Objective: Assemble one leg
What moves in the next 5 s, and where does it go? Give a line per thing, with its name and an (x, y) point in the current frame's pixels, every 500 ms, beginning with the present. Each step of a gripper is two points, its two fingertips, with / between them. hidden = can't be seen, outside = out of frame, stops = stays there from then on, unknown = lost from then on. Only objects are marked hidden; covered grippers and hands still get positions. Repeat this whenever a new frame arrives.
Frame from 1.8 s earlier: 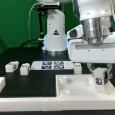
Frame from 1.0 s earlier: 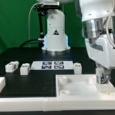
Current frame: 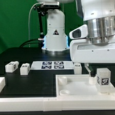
gripper: (95, 77)/outside (94, 79)/outside (94, 80)/(112, 77) (98, 79)/(108, 78) (98, 78)/(107, 79) (100, 77)/(105, 80) (98, 76)/(108, 80) (96, 77)/outside (92, 80)/outside (93, 80)/(113, 78) (98, 80)/(108, 79)

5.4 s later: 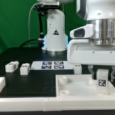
white table leg with tags: (103, 82) (103, 82) (105, 82) (104, 82) stops
gripper: (98, 79)/(108, 80) (100, 78)/(107, 81) (104, 77)/(107, 81) (101, 76)/(110, 82) (95, 77)/outside (92, 79)/outside (94, 80)/(112, 79) (97, 79)/(108, 80) (98, 79)/(106, 81) (103, 78)/(106, 82) (105, 78)/(105, 82)

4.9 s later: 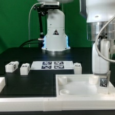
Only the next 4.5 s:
gripper: (105, 78)/(104, 82) (103, 76)/(107, 84) (97, 77)/(113, 83) (94, 79)/outside (95, 80)/(112, 80) (98, 80)/(108, 80) (98, 79)/(107, 81) (101, 78)/(104, 81) (103, 78)/(102, 82) (101, 77)/(104, 84)

